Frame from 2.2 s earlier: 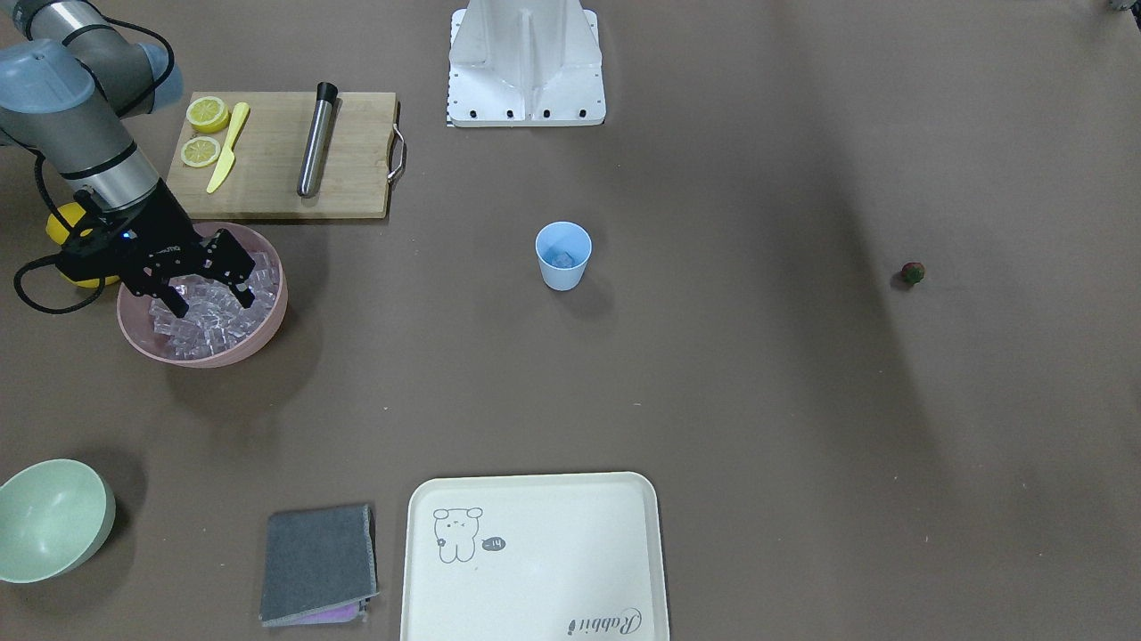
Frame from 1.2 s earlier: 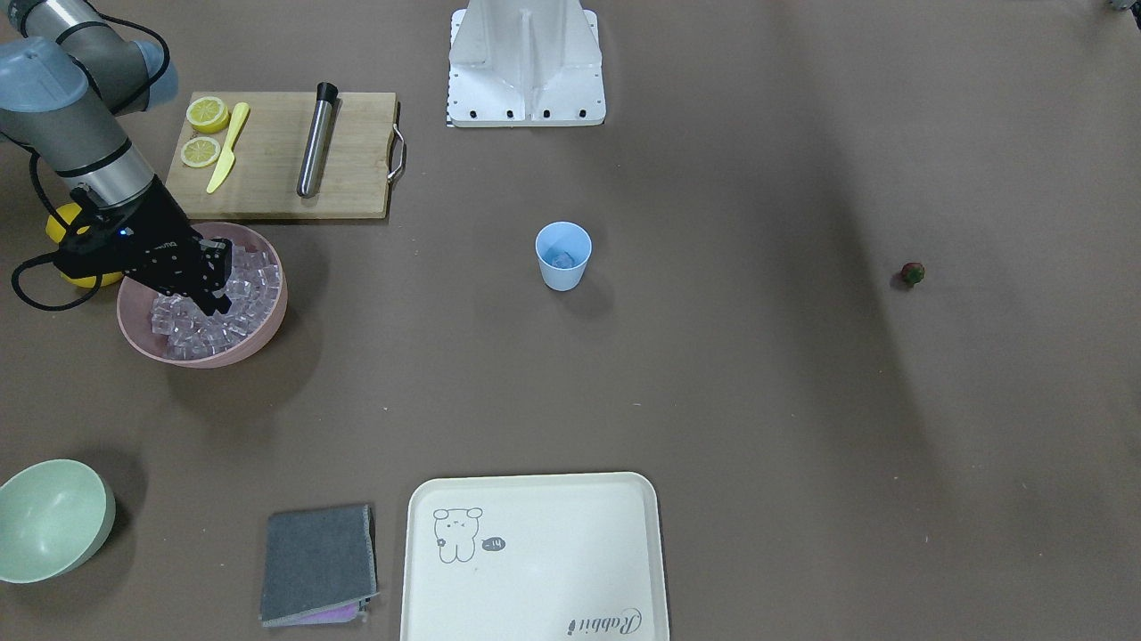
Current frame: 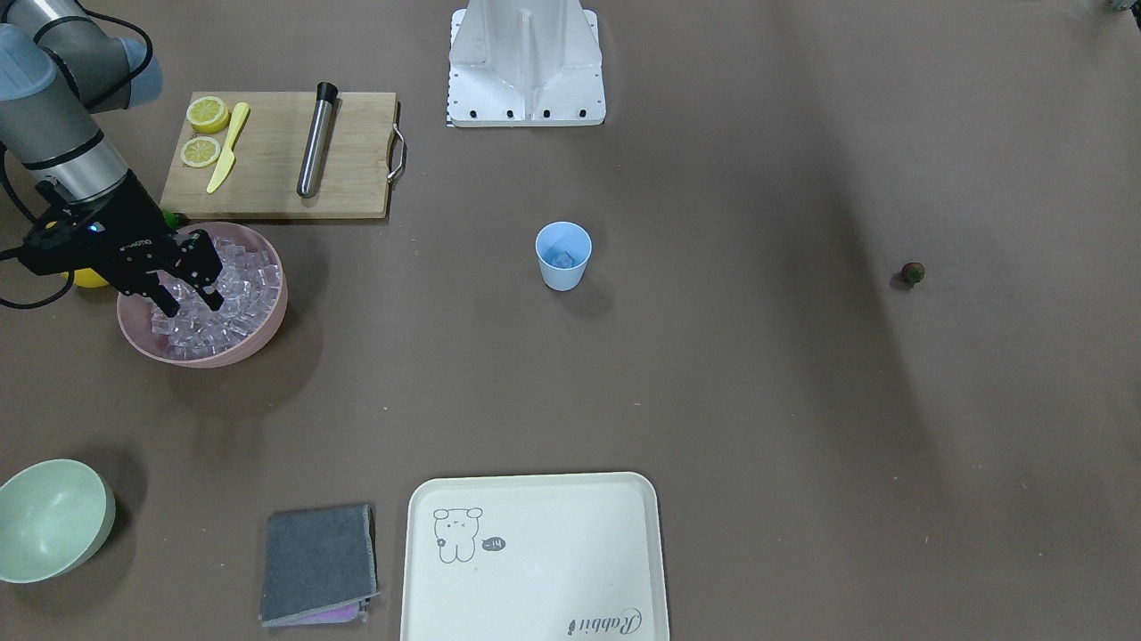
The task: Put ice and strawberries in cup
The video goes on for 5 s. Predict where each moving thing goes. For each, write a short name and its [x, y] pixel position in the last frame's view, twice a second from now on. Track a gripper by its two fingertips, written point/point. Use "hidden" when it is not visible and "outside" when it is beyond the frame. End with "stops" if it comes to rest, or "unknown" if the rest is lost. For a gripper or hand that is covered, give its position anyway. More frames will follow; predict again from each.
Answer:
clear ice cube: [216, 333] [216, 333] [216, 333] [216, 333] [216, 333] [201, 332] [184, 331] [230, 333] [341, 303] [462, 269] [541, 232]
left gripper: [173, 313]/[217, 306] [181, 323]/[239, 314] [188, 331]/[250, 321] [196, 334]/[240, 326] [204, 338]/[231, 332] [189, 336]/[214, 330] [170, 333]/[197, 326] [216, 336]/[243, 326] [327, 308]/[353, 295] [448, 274]/[473, 258] [527, 237]/[552, 223]

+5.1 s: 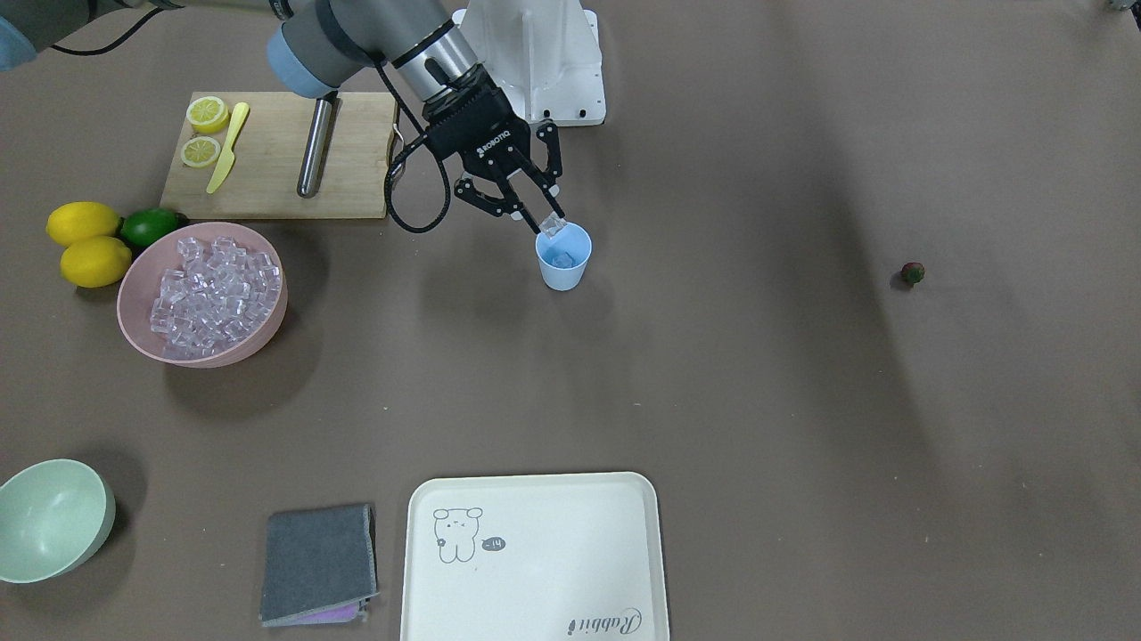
clear ice cube: [553, 226] [556, 237] [560, 249] [563, 260] stops
left gripper: [538, 231]/[563, 217] [535, 236]/[570, 214] [531, 240]/[578, 210] [528, 244]/[585, 207] [500, 262]/[562, 218] [393, 311]/[464, 263] [235, 381]/[319, 331] [143, 422]/[234, 370] outside outside outside
right gripper: outside outside outside outside outside outside outside outside outside [959, 294]/[1025, 322] [939, 283]/[1002, 310]

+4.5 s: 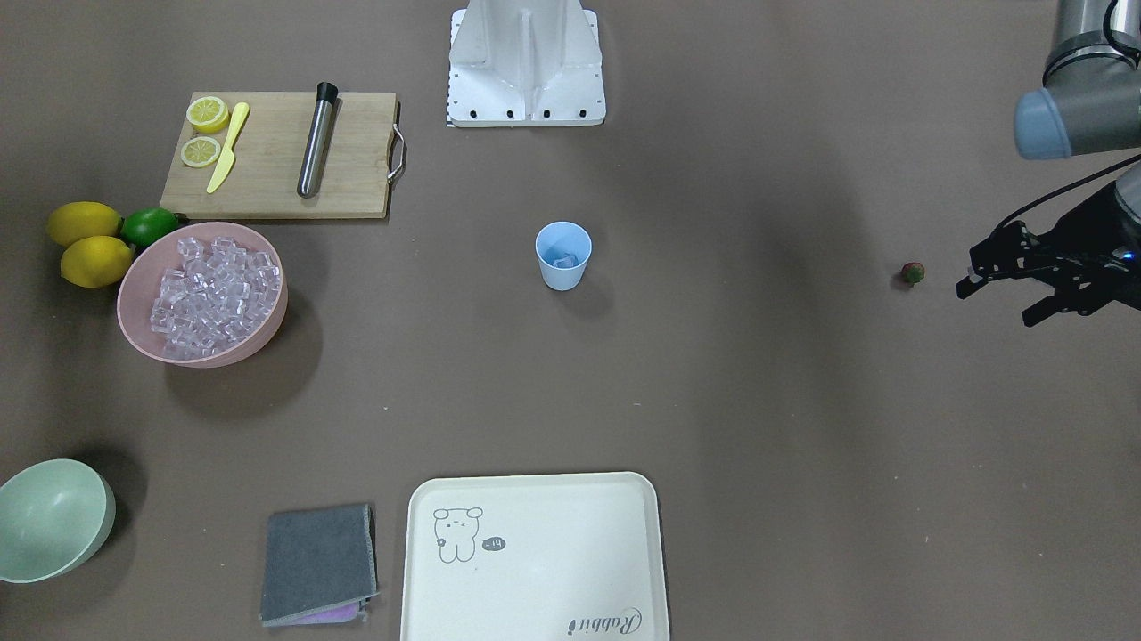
strawberry with green top: [911, 274] [911, 274] [911, 274] [911, 274] [910, 274] [909, 274] [906, 272] [863, 279] [820, 285] [697, 264] [629, 249]
right gripper: [959, 294]/[1025, 322] [938, 282]/[1000, 309] [917, 270]/[975, 295] [895, 258]/[951, 282] [895, 264]/[934, 281] [895, 269]/[918, 281] [893, 269]/[915, 281] [850, 274]/[872, 290] [806, 278]/[827, 299] [684, 257]/[705, 279] [616, 242]/[636, 264]

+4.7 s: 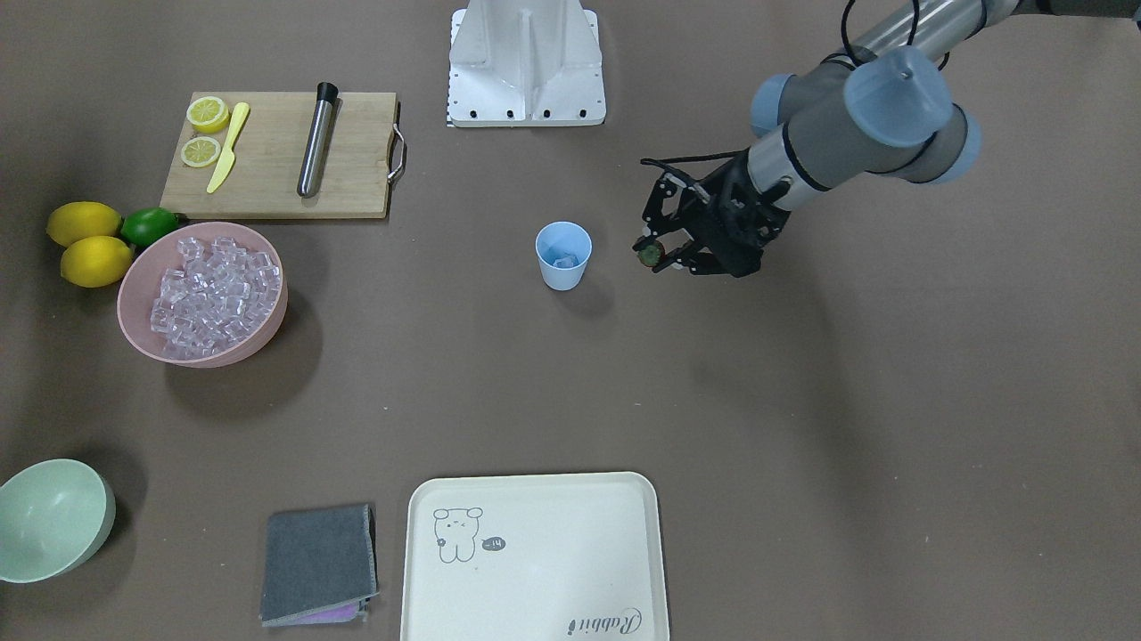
strawberry with green top: [649, 255] [618, 247] [588, 239] [564, 237] [562, 252] [560, 262] stops
right gripper: [636, 247]/[656, 269] [607, 240]/[626, 261] [577, 232]/[595, 253] [556, 225]/[578, 251] [561, 222]/[601, 265] [608, 232]/[663, 287] [738, 272]/[800, 324] [868, 311]/[938, 362] [995, 307]/[1040, 357] [1121, 294]/[1135, 346] outside

